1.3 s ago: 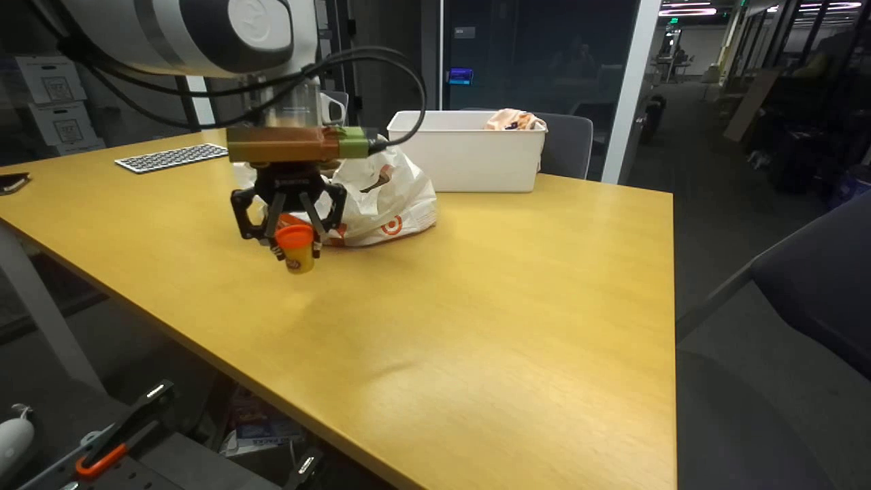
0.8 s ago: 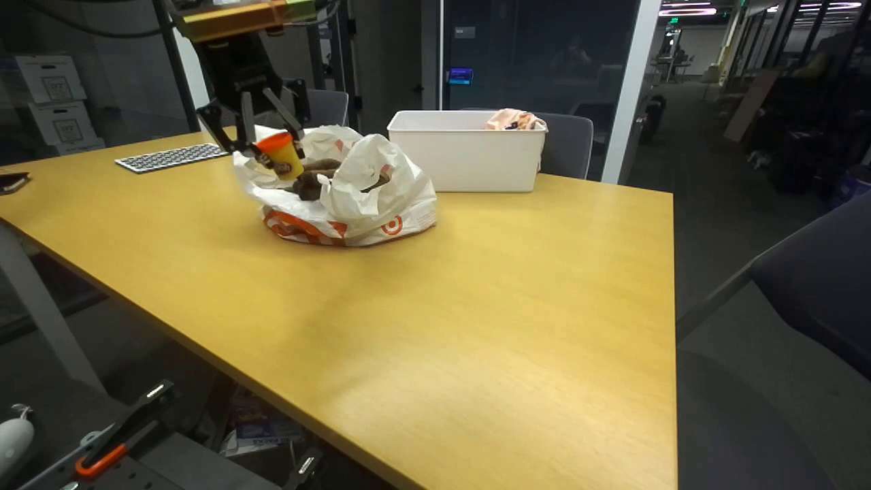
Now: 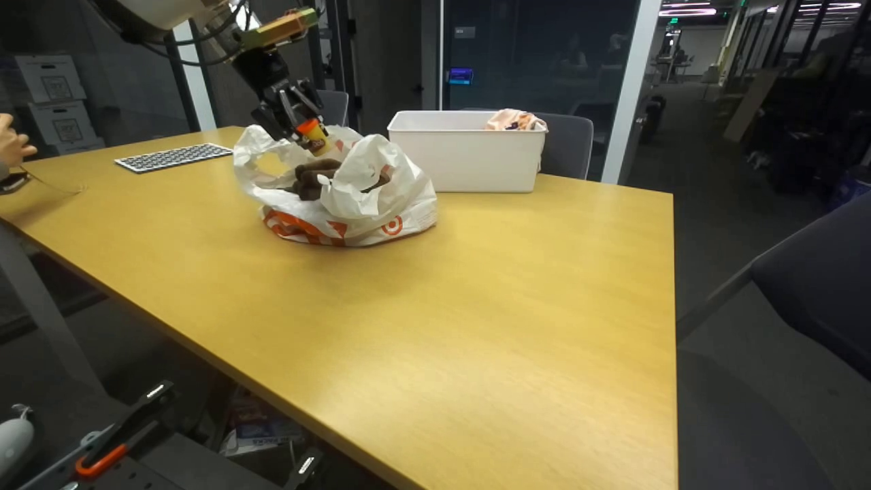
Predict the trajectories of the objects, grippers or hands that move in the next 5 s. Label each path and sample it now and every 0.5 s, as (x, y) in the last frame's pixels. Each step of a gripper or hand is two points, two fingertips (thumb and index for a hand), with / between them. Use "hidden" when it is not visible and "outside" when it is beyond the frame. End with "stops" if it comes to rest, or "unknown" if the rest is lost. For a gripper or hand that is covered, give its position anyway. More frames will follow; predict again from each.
yellow tub with orange lid: (312, 135) (330, 156) (327, 163) (324, 170) (323, 176) (323, 176) (323, 176) (323, 176) (322, 176) (321, 176) hidden
white and red plastic bag: (340, 191) (340, 191) (340, 191) (340, 191) (340, 191) (340, 191) (342, 190) (344, 189) (344, 188) (344, 186) (347, 171)
human hand: (27, 139)/(35, 150) (7, 128)/(18, 140) outside outside outside outside outside outside outside outside outside
gripper: (325, 137)/(312, 149) (341, 149)/(324, 163) (339, 140)/(318, 156) (287, 168)/(257, 174) (250, 189)/(221, 196) (272, 183)/(248, 198) (278, 194)/(257, 209) (274, 206)/(266, 212) (273, 208)/(272, 210) (280, 180)/(277, 182) (278, 132)/(275, 134)

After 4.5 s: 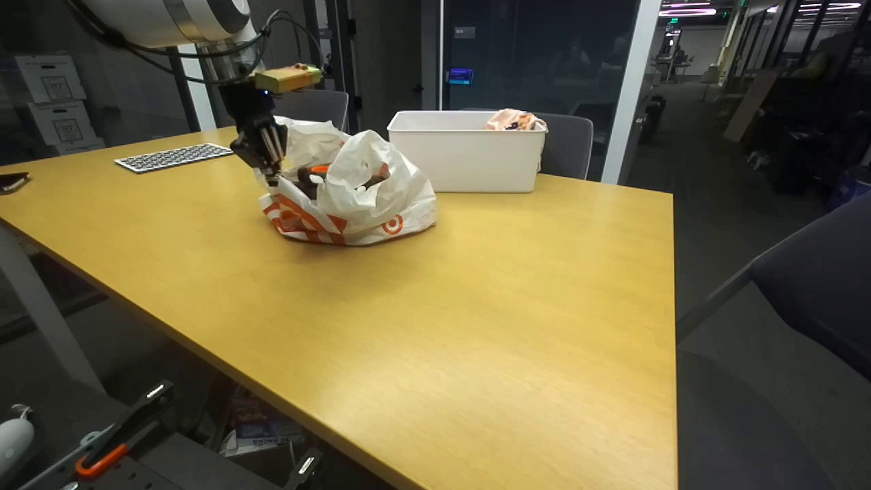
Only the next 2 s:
gripper: (279, 183)/(277, 185) (278, 136)/(275, 138) (275, 123)/(272, 126) (285, 124)/(263, 139) (275, 102)/(241, 121)

